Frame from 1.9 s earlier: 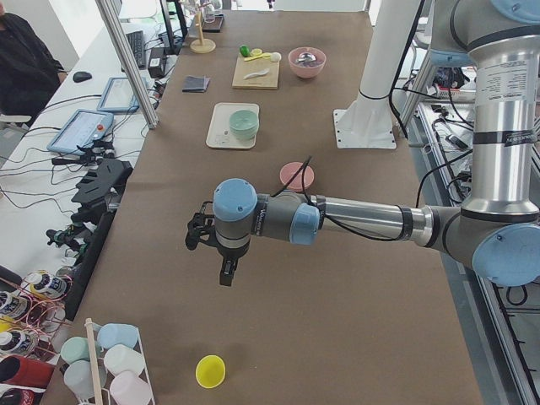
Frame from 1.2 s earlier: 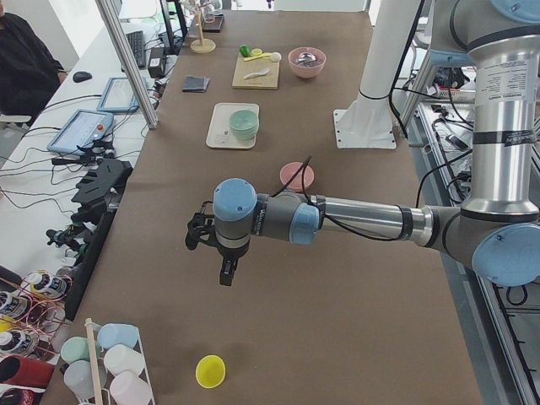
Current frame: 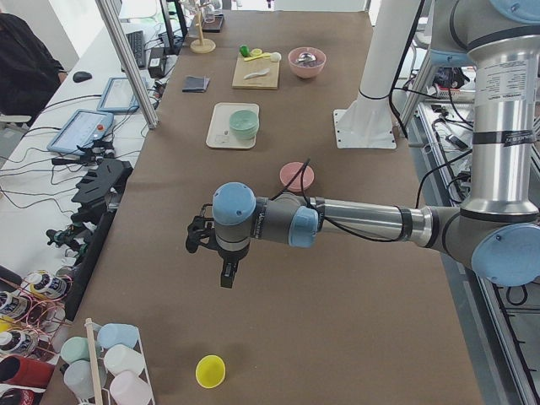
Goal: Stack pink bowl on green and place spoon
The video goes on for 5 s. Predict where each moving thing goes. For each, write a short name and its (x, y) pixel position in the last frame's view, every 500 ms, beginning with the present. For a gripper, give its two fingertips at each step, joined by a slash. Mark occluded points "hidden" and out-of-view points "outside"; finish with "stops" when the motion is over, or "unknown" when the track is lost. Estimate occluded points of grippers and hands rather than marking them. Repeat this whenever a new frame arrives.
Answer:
robot's left gripper: (229, 281)/(237, 251) (231, 284)/(238, 253) (230, 283)/(237, 253) (229, 281)/(237, 251) (225, 271)/(233, 241) (223, 224)/(228, 197) (244, 187)/(242, 164) (270, 190)/(267, 170) (292, 195)/(290, 176) (300, 199)/(298, 183) (301, 197)/(300, 187)

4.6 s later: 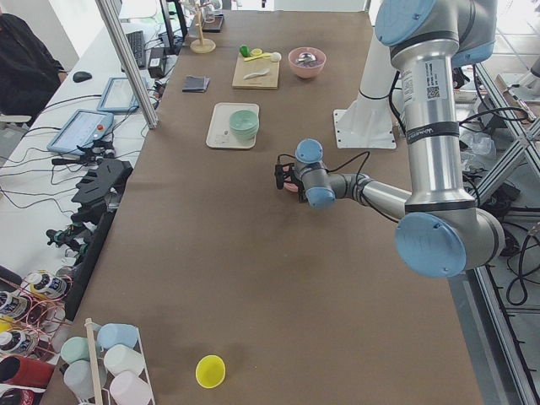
small pink bowl: (297, 176) (297, 176) (297, 175) (294, 171) (279, 153) (264, 136) (260, 132) (256, 127) (254, 126) (253, 124) (251, 121)
robot's left gripper: (300, 200)/(299, 184) (301, 196)/(300, 186) (300, 195)/(300, 185) (302, 186)/(301, 185) (290, 167)/(290, 167) (274, 151)/(274, 150) (265, 143)/(265, 143) (263, 141)/(263, 140) (262, 141)/(262, 140) (262, 140)/(262, 139) (259, 134)/(259, 133)
robot's right gripper: (264, 7)/(265, 2) (264, 7)/(265, 2) (264, 8)/(265, 3) (263, 7)/(264, 2) (257, 14)/(258, 9) (247, 42)/(246, 34) (249, 64)/(245, 56) (254, 75)/(250, 68) (255, 77)/(252, 71) (253, 76)/(252, 74) (248, 71)/(247, 69)

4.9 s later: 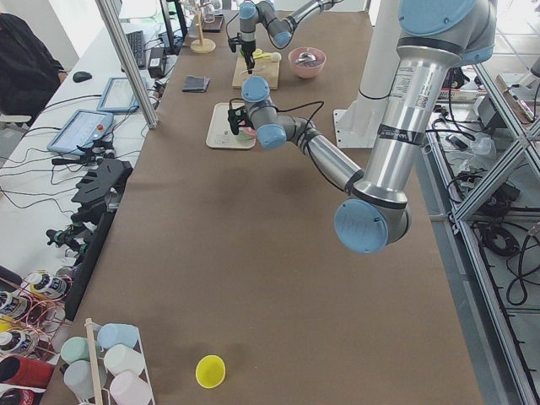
small pink bowl: (252, 123) (248, 117) (243, 111) (244, 113) (244, 114) stops
white spoon: (255, 71) (251, 65) (247, 59) (247, 60) (246, 60) (245, 62) (244, 63) (242, 71) (241, 92) (239, 101) (237, 109)
robot's left gripper: (261, 137)/(261, 137) (250, 122)/(250, 121) (248, 122)/(248, 121) (250, 123)/(250, 123) (249, 123)/(248, 123) (247, 125)/(246, 124) (239, 127)/(236, 112) (227, 137)/(222, 117) (233, 173)/(231, 150) (235, 181)/(232, 159) (234, 182)/(232, 159)
robot's right gripper: (250, 73)/(249, 72) (245, 65)/(244, 64) (243, 63)/(243, 62) (243, 63)/(242, 62) (243, 63)/(242, 62) (243, 63)/(242, 62) (241, 62)/(241, 61) (238, 71)/(239, 70) (234, 92)/(235, 91) (231, 107)/(232, 106) (232, 110)/(233, 108)

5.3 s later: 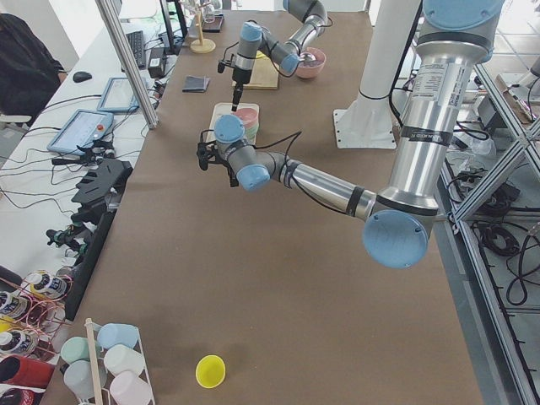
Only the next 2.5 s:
robot's left gripper: (234, 182)/(231, 159) (207, 206)/(207, 182) (195, 253)/(203, 227) (204, 269)/(210, 241) (217, 282)/(221, 254) (223, 285)/(225, 255)
robot's right gripper: (231, 110)/(233, 104) (233, 87)/(234, 79) (245, 41)/(243, 31) (256, 7)/(254, 0) (261, 6)/outside (261, 8)/(261, 2)

